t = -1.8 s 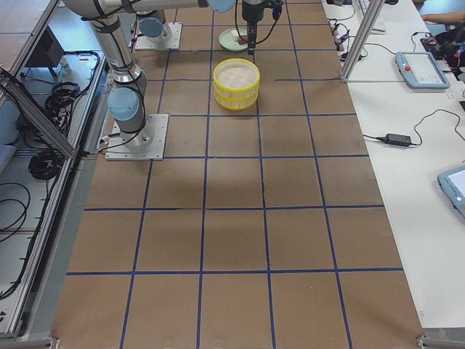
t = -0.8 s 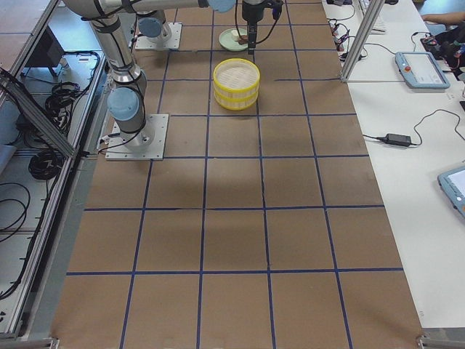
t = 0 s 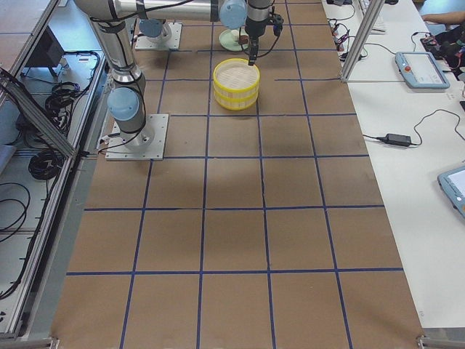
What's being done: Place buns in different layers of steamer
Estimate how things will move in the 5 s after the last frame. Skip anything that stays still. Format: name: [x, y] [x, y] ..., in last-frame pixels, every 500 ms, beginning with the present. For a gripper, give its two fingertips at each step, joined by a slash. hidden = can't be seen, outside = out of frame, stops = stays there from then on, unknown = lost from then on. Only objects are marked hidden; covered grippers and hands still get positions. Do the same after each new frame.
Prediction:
yellow steamer layer: [236, 79] [236, 79] [236, 79] [237, 79] [239, 78] [242, 79] [246, 86] [249, 93] [249, 99] [248, 105] [248, 107]
white bun: [235, 33] hidden hidden hidden hidden hidden hidden hidden hidden [243, 17] hidden
robot's left gripper: [249, 8]/[252, 16] [232, 17]/[234, 26] [228, 18]/[229, 28] [233, 22]/[234, 32] [233, 25]/[234, 34] [232, 26]/[233, 34] [232, 27]/[232, 35] [231, 29]/[232, 35] [233, 30]/[233, 31] [235, 17]/[235, 18] [244, 23]/[244, 24]
robot's right gripper: [250, 49]/[251, 63] [244, 72]/[244, 85] [240, 83]/[240, 96] [241, 89]/[241, 96] [241, 92]/[241, 94] [243, 87]/[244, 88] [250, 95]/[250, 97] [251, 117]/[251, 118] [251, 123]/[251, 124] stops

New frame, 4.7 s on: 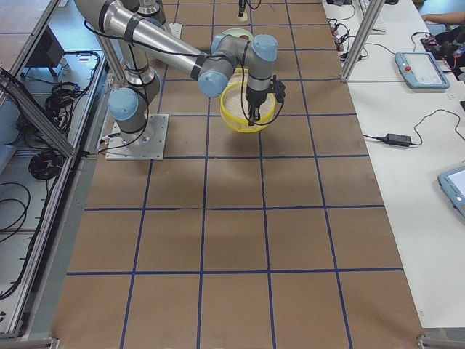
yellow steamer layer: [248, 107] [248, 107] [248, 107] [248, 105] [249, 99] [249, 92] [246, 86] [244, 79] stops
robot's left gripper: [240, 15]/[240, 15] [246, 36]/[247, 36] [246, 62]/[246, 63] [243, 60]/[247, 66] [251, 29]/[252, 37] [245, 10]/[245, 17] [237, 16]/[239, 24] [240, 26]/[243, 33] [245, 28]/[247, 37] [243, 29]/[245, 38] [240, 32]/[242, 40]
robot's right gripper: [251, 123]/[251, 125] [251, 124]/[251, 125] [251, 124]/[251, 125] [251, 124]/[251, 125] [251, 123]/[251, 124] [252, 108]/[252, 110] [249, 88]/[249, 89] [246, 87]/[246, 88] stops

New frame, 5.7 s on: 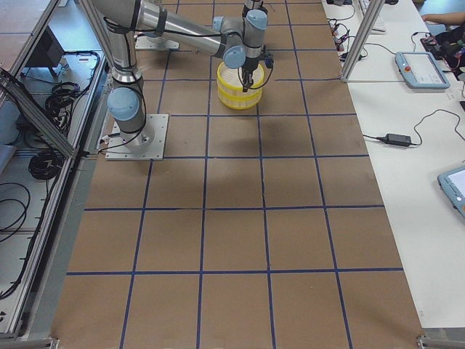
brown bun: hidden hidden hidden hidden [246, 57] [236, 73] [231, 77] [229, 76] stops
robot's left gripper: [240, 36]/[240, 37] [243, 29]/[243, 29] [250, 25]/[250, 26] [250, 36]/[250, 37] [243, 53]/[244, 53] [240, 53]/[245, 57] [248, 31]/[252, 38] outside/[245, 6] outside stops
robot's right gripper: [244, 91]/[245, 92] [243, 92]/[243, 93] [244, 87]/[246, 93] [245, 61]/[248, 74] [246, 40]/[247, 54] [252, 38]/[251, 53] stops

